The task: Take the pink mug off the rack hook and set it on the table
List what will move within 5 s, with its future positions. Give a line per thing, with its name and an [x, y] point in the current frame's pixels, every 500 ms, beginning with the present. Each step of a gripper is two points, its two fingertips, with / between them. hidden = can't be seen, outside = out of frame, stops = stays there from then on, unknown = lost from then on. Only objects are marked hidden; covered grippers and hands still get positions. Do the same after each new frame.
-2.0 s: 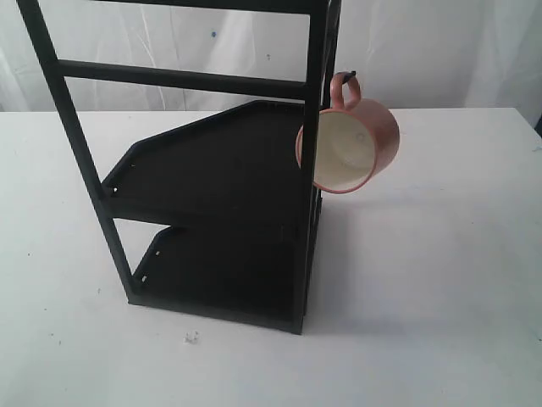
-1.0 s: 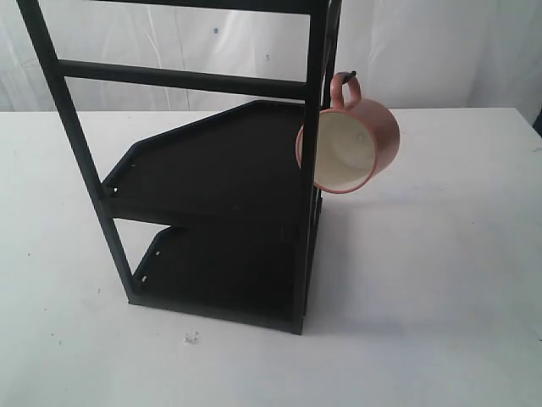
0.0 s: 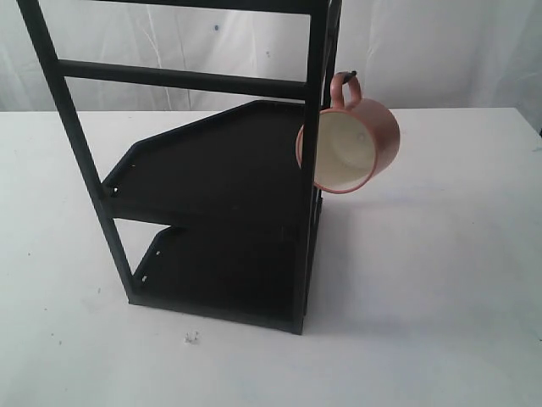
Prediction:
pink mug: [349, 142] [349, 142] [349, 142] [349, 142] [349, 142] [349, 142] [349, 142] [357, 139] [359, 137] [359, 137] [359, 130]
robot's right gripper: outside [499, 279]/[499, 279] outside [496, 216]/[496, 216] [411, 166]/[428, 165] [360, 155]/[399, 146] [363, 152]/[406, 142] [386, 138]/[435, 135] [381, 143]/[415, 143] [369, 156]/[401, 159] [370, 154]/[391, 158]

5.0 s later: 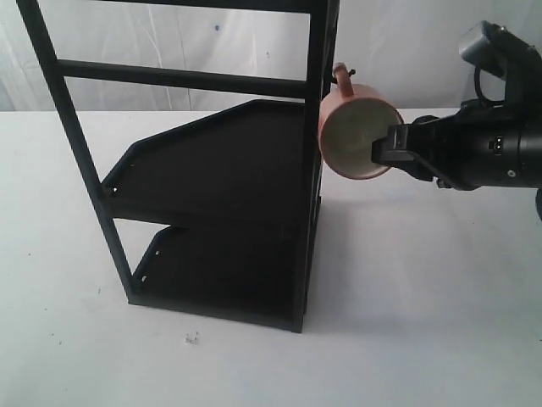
pink mug: [359, 130] [347, 130] [345, 133] [345, 128] [376, 117] [442, 107] [423, 137] [449, 178] [418, 222] [405, 255] [387, 246]
black metal rack: [213, 165] [210, 166] [197, 170] stops
robot's right gripper: [370, 154]/[391, 158] [368, 158]/[378, 160] [370, 159]/[374, 160] [372, 156]/[376, 158] [418, 113]/[423, 114] [511, 108]/[518, 108] [433, 147]/[438, 146] [498, 180]/[504, 179] [447, 243]/[452, 241] [455, 258]/[460, 256] [417, 240]/[422, 238]

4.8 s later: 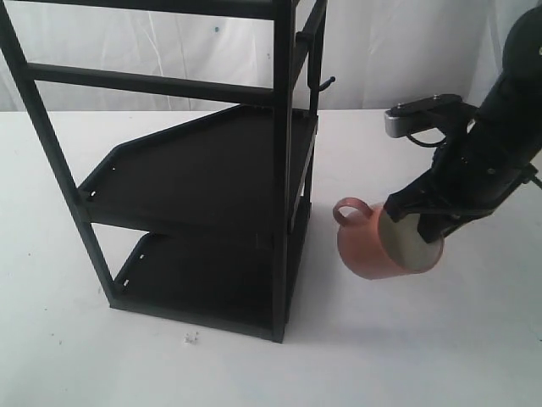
pink mug: [388, 240] [385, 254] [383, 269] [381, 277] [377, 273] stops
robot's right gripper: [424, 238]/[429, 237] [418, 249]/[423, 247] [419, 275]/[424, 273] [415, 269]/[419, 267] [407, 264]/[419, 260] [396, 257]/[409, 253] [391, 253]/[411, 246] [425, 181]/[436, 179] [506, 163]/[506, 163] outside outside

